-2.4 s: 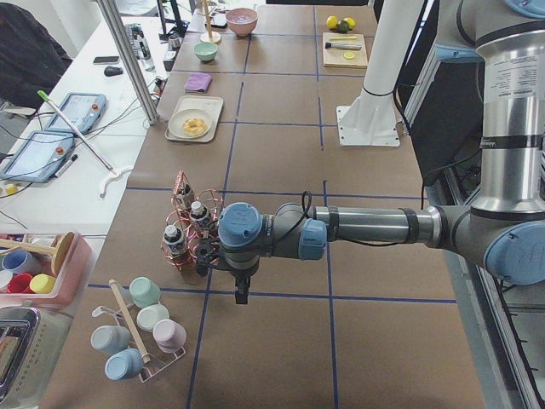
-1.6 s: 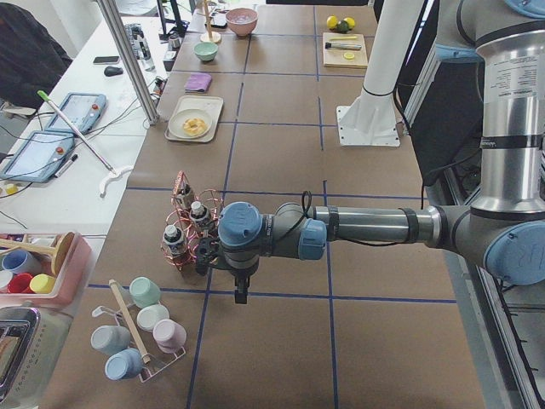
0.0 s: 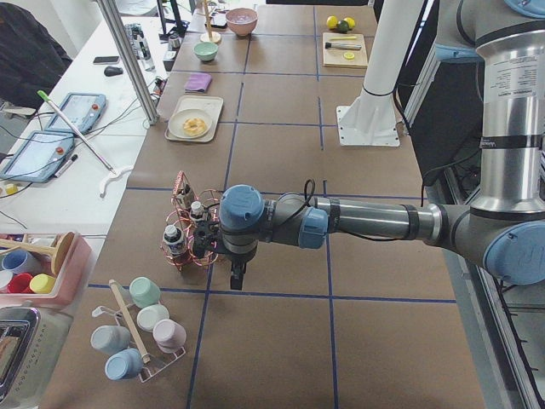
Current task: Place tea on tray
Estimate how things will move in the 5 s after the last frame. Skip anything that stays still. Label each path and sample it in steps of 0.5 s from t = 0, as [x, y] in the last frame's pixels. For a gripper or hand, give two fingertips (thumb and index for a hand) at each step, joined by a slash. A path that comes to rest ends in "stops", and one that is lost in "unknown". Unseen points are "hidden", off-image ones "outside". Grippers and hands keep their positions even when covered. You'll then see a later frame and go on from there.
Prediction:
hand on the left: outside outside outside outside outside [51, 19]/[53, 9] [53, 17]/[56, 7] [56, 14]/[60, 4] stops
robot's left gripper: [238, 283]/[242, 251] [228, 246]/[235, 217] [220, 222]/[227, 195] [213, 214]/[219, 189] [204, 211]/[210, 188] [194, 219]/[200, 197] [195, 216]/[202, 195] stops

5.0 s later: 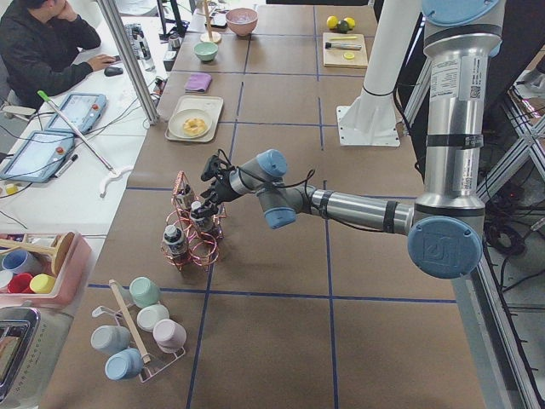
tea bottle with white cap: [204, 222] [204, 222] [204, 222] [204, 222] [203, 222] [203, 216] [202, 210] [211, 192] [224, 169] [237, 147] [250, 124]
robot's left gripper: [196, 213]/[202, 197] [194, 215]/[200, 199] [190, 215]/[196, 201] [190, 215]/[195, 201] [190, 213]/[193, 204] [190, 210]/[193, 202] [186, 202]/[189, 193] [200, 176]/[203, 168] [210, 156]/[212, 147] [227, 121]/[228, 114] [247, 97]/[249, 91]

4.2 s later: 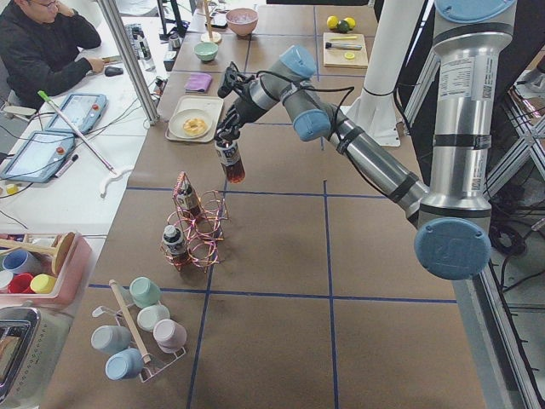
tea bottle with white cap: [230, 158] [243, 136] [256, 113] [259, 104] [261, 104] [263, 106] stops
robot's left gripper: [216, 141]/[218, 133] [238, 106]/[239, 100] [250, 92]/[251, 86] [251, 88]/[251, 83] [253, 90]/[254, 85] [255, 93]/[256, 88] [256, 92]/[258, 81] [257, 86]/[260, 71] [250, 97]/[254, 83] [245, 126]/[250, 112] [235, 169]/[244, 152]
robot's right gripper: outside outside outside outside outside outside outside outside [245, 16]/[247, 12] [250, 35]/[253, 29] [254, 53]/[257, 47]

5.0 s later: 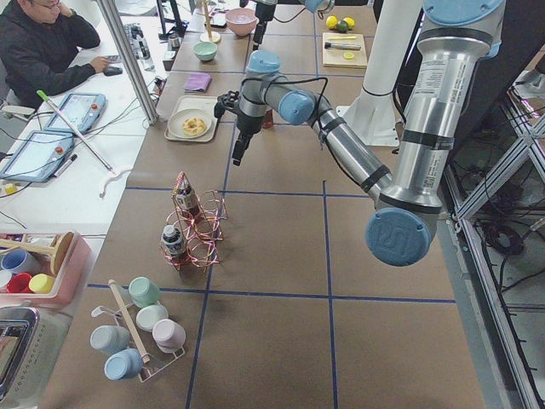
tea bottle with white cap: [267, 108] [267, 108] [267, 108] [267, 108] [267, 108] [262, 104] [252, 95] [242, 87] [228, 80] [206, 79] [200, 80]
robot's left gripper: [237, 165]/[245, 149] [222, 196]/[234, 177] [217, 207]/[230, 186] [217, 208]/[230, 187] [217, 209]/[230, 187] [217, 210]/[230, 189] [217, 211]/[229, 189] [220, 219]/[232, 197] [225, 252]/[238, 227] [225, 262]/[238, 236] [224, 261]/[237, 235]
robot's right gripper: [254, 51]/[257, 45] [253, 71]/[257, 63] [257, 85]/[260, 75] [262, 91]/[264, 81] [263, 92]/[264, 84] [263, 93]/[264, 86] [262, 89]/[263, 85] [247, 73]/[249, 69] [224, 60]/[226, 56] [201, 61]/[203, 57] [193, 62]/[195, 58]

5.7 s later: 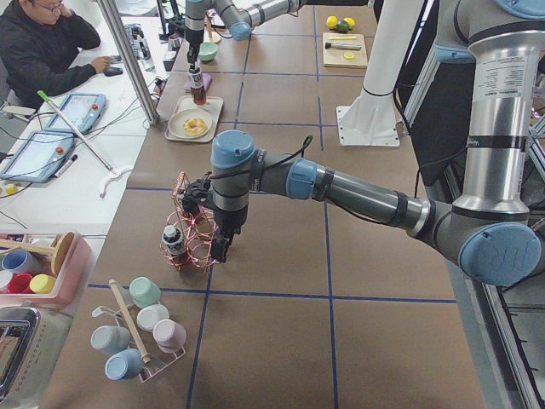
robot's left gripper: [222, 260]/[236, 235] [221, 260]/[235, 235] [221, 260]/[235, 234] [220, 259]/[234, 234] [221, 260]/[234, 234] [230, 284]/[240, 255] [244, 299]/[249, 267] stops
robot's right gripper: [191, 68]/[193, 64] [192, 70]/[193, 66] [193, 71]/[194, 66] [191, 71]/[195, 60] [203, 53]/[206, 44] [237, 34]/[237, 26] [259, 18]/[256, 10] outside [283, 2]/outside [280, 3]/outside outside

